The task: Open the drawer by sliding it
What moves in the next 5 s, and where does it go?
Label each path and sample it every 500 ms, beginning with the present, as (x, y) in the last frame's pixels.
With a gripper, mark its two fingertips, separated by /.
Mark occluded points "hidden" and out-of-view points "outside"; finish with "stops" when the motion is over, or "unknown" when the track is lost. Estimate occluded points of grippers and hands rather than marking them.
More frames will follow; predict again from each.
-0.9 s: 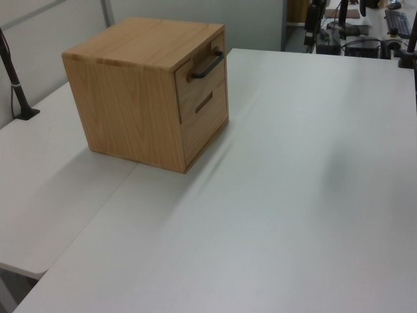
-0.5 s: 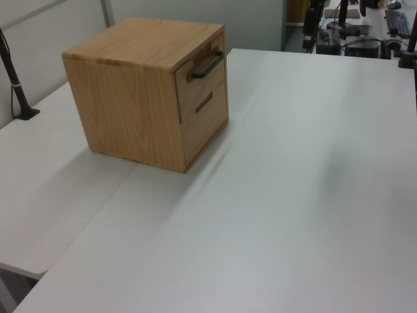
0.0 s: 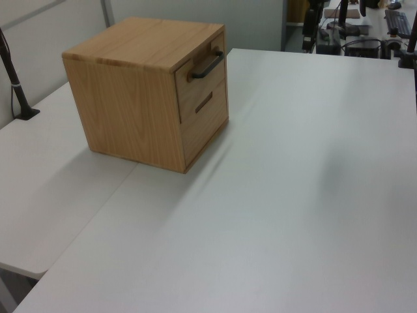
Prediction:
wooden drawer with black handle: (166, 71) (166, 71) (166, 71) (166, 71) (166, 71) (166, 71) (166, 71) (166, 71) (166, 71) (166, 71) (181, 74)
gripper: (312, 38)/(306, 49) (311, 40)/(306, 52) (311, 41)/(305, 52) (313, 39)/(305, 50) (316, 32)/(306, 44) (287, 40)/(262, 35) (246, 55)/(227, 42) (226, 61)/(217, 52) (218, 66)/(212, 60) (217, 66)/(212, 63) (236, 70)/(231, 67)

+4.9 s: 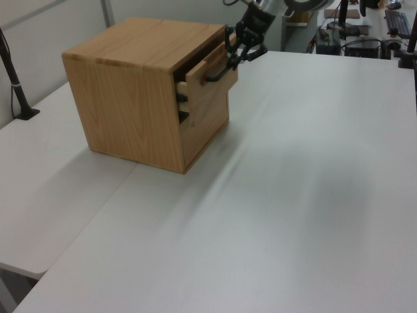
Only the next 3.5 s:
wooden drawer with black handle: (178, 74) (198, 77) (215, 80) (228, 82) (232, 82) stops
gripper: (231, 69)/(226, 66) (256, 72)/(250, 71) (275, 75)/(268, 75) (289, 77)/(282, 77) (304, 81)/(284, 81) (311, 68)/(279, 67) (326, 45)/(300, 49) (320, 39)/(310, 52)

